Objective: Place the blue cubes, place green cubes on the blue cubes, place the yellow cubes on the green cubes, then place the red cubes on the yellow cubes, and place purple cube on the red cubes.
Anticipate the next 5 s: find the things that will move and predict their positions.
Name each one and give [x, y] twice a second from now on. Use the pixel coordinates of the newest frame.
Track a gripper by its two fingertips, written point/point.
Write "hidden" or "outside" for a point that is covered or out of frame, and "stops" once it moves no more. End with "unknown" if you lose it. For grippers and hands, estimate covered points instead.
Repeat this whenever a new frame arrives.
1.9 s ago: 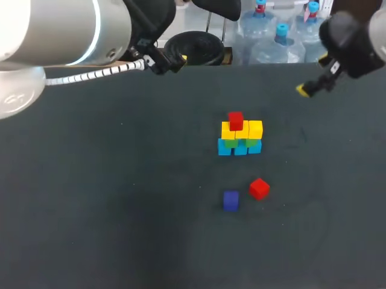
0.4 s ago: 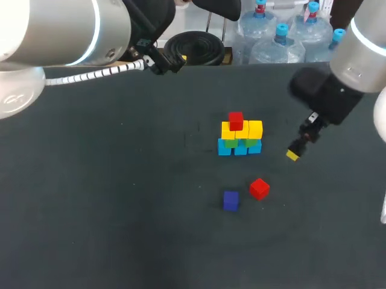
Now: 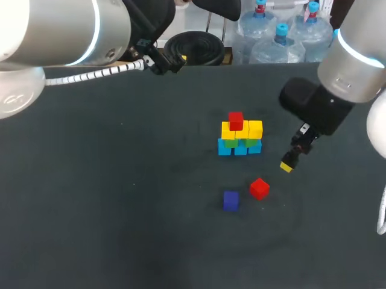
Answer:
red cube: [259, 189] [259, 189] [259, 189] [259, 189] [259, 189] [259, 189] [259, 189] [259, 191] [262, 196] [281, 179] [295, 156]
robot's right gripper: [287, 169]/[305, 145] [283, 162]/[300, 141] [286, 161]/[303, 140] [279, 180]/[294, 160] [258, 201]/[279, 176] [254, 201]/[278, 174] [254, 200]/[276, 175] [257, 194]/[266, 184] [260, 197]/[267, 188] [282, 190]/[286, 179] [299, 156]/[299, 143]

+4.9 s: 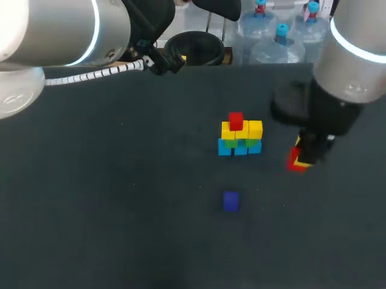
red cube: [299, 160] [281, 139] [264, 119] [259, 120] [254, 120] [252, 118] [251, 118] [251, 121] stops
robot's right gripper: [300, 163]/[301, 150] [275, 136]/[274, 124] [267, 120]/[265, 110] [262, 120]/[260, 112] [257, 120]/[254, 112] [255, 120]/[252, 112] [254, 118]/[251, 110] [254, 121]/[251, 113] [254, 124]/[250, 114] [257, 122]/[249, 99] [282, 95]/[280, 70]

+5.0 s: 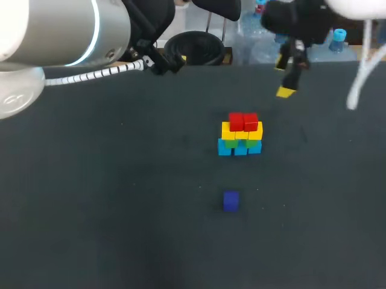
robot's left gripper: [150, 24]/[179, 58] [150, 24]/[179, 58] [150, 24]/[179, 58] [150, 24]/[179, 58] [158, 58]/[175, 101] [195, 115]/[197, 161] [222, 139]/[211, 178] [229, 150]/[225, 186] [223, 174]/[224, 212] [229, 178]/[226, 215] [232, 186]/[228, 220]
robot's right gripper: [282, 95]/[280, 70] [322, 105]/[327, 78] [346, 114]/[356, 84] [349, 122]/[362, 88] stops

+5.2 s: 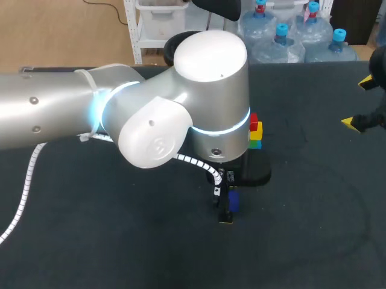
purple cube: [231, 201] [232, 201] [232, 198] [239, 160] [247, 133] [254, 120] [253, 115] [250, 115] [247, 114] [246, 112] [244, 112]
robot's left gripper: [232, 186]/[228, 220] [233, 191]/[230, 218] [235, 192]/[234, 203] [238, 159]/[237, 171] [248, 124]/[249, 136] [260, 112]/[259, 123] [254, 108]/[254, 118] [251, 108]/[252, 118] [247, 108]/[248, 118] [247, 105]/[248, 114] [245, 106]/[246, 115]

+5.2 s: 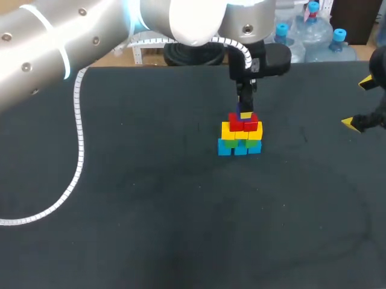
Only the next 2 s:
robot's left gripper: [244, 106]/[245, 115] [244, 105]/[246, 116] [244, 104]/[245, 115] [243, 104]/[245, 116] [248, 78]/[254, 105]

